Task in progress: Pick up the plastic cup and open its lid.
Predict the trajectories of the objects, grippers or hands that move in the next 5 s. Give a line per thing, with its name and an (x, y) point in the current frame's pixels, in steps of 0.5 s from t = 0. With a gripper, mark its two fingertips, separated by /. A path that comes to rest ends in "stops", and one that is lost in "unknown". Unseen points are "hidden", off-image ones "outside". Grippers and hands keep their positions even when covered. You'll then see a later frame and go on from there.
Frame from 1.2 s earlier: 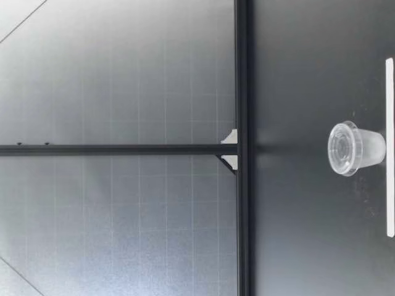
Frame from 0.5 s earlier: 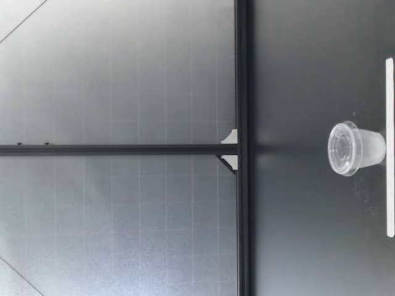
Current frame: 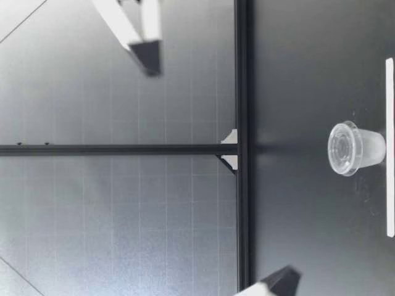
clear plastic cup with lid: (356, 149) (356, 149) (356, 149) (356, 149) (354, 149) (356, 146) (356, 148) (309, 152) (232, 158) (187, 159) (150, 158)
left gripper: (154, 75)/(150, 76) (238, 117)/(232, 117) (300, 136)/(293, 141) (320, 137)/(314, 140) (354, 120)/(347, 124) (358, 126)/(352, 129) (361, 129)/(355, 132) (291, 121)/(285, 123) (174, 107)/(168, 109) (157, 114)/(141, 115) (165, 125)/(136, 125)
right gripper: (297, 272)/(291, 268) (356, 242)/(328, 232) (357, 188)/(328, 186) (373, 166)/(343, 165) (376, 158)/(346, 157) (381, 150)/(347, 149) (381, 145)/(349, 145) (328, 147)/(309, 149) (244, 152)/(242, 156) (196, 152)/(201, 156) (156, 150)/(168, 154)

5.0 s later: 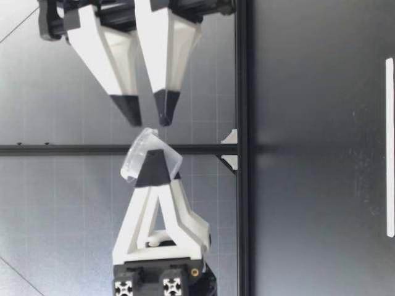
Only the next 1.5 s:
clear plastic cup with lid: (150, 158) (149, 158) (156, 157) (160, 156)
left gripper: (165, 125)/(136, 125) (162, 133)/(130, 133) (125, 106)/(98, 103) (103, 89)/(78, 86)
right gripper: (156, 150)/(168, 154) (154, 149)/(167, 154) (165, 150)/(173, 154) (172, 150)/(177, 154)

